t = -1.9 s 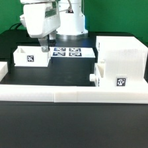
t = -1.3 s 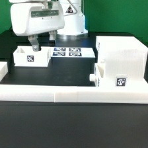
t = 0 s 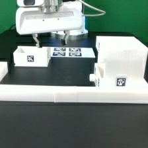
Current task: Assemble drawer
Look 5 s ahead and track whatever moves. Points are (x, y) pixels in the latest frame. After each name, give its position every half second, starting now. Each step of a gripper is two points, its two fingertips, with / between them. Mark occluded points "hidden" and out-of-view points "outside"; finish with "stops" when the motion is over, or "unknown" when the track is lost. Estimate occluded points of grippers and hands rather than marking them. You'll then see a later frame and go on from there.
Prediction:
small white drawer with knob: (32, 56) (32, 56) (32, 56) (32, 56) (33, 56) (38, 55) (44, 54) (48, 55) (56, 57) (64, 59) (71, 58)
gripper: (41, 47)/(61, 45) (37, 53)/(56, 51) (35, 59)/(55, 58) (42, 58)/(49, 58) (45, 58)/(46, 58) (50, 55)/(51, 55) (58, 53)/(59, 53) (58, 54)/(59, 54) (60, 57)/(60, 57) (60, 56)/(60, 56) (62, 56)/(62, 56)

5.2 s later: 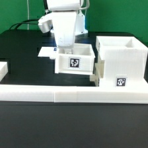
small white drawer with knob: (74, 58) (76, 60) (80, 61) (82, 63) (85, 62) (85, 63) (85, 63) (87, 62) (88, 63) (88, 64) (87, 64)
gripper: (67, 56)/(67, 55) (69, 57)/(69, 56) (73, 59)/(73, 58) (74, 59)/(74, 59) (76, 59)/(76, 59) (76, 60)/(76, 59) (77, 61)/(77, 60) (78, 60)/(78, 60) (79, 61)/(79, 60) (79, 62)/(79, 60) (80, 61)/(79, 53)

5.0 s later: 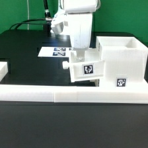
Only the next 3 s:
small white drawer with knob: (87, 64) (87, 64) (87, 64) (87, 64) (89, 64) (100, 62) (114, 62)
gripper: (80, 61)/(79, 53) (69, 48)/(69, 40) (64, 51)/(63, 43) (54, 59)/(54, 49) (59, 64)/(59, 53) (70, 64)/(71, 52) (88, 65)/(89, 53)

